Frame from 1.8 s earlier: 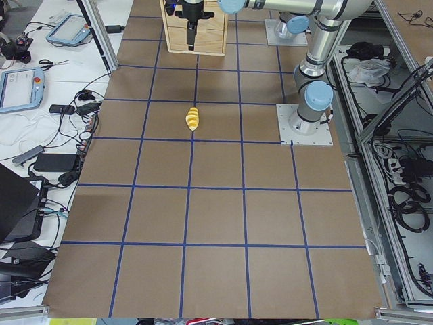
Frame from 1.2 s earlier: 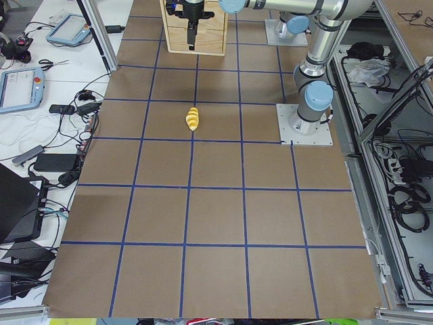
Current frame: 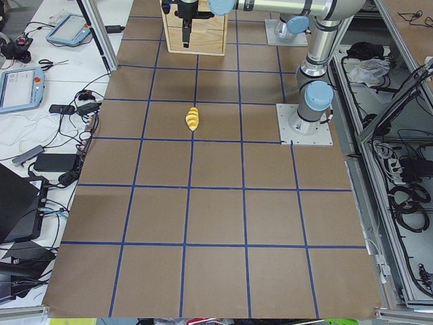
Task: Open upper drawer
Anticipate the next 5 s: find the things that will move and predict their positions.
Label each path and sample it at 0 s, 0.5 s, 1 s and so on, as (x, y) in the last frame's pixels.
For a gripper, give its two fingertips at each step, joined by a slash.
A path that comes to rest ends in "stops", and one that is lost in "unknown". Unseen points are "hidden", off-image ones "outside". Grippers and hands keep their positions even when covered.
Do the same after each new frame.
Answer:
black robot gripper: (186, 47)/(186, 44) (177, 39)/(178, 36) (181, 36)/(181, 32) (184, 34)/(184, 31) (187, 33)/(187, 30) (190, 32)/(190, 29) (190, 32)/(190, 29) (191, 32)/(191, 29) (191, 32)/(191, 30) (190, 34)/(190, 31) (188, 37)/(188, 34)

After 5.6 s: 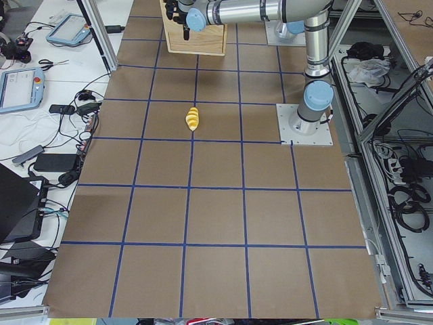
wooden drawer with black handle: (194, 15) (193, 18) (192, 23) (192, 26) (192, 28) stops
black robot gripper: (186, 40)/(186, 37) (184, 44)/(184, 41) (181, 49)/(181, 46) (180, 53)/(180, 50) (179, 56)/(179, 53) (179, 57)/(179, 55) (185, 49)/(185, 46) (192, 58)/(192, 54) (194, 55)/(194, 52) (196, 52)/(196, 48) (198, 48)/(198, 45)

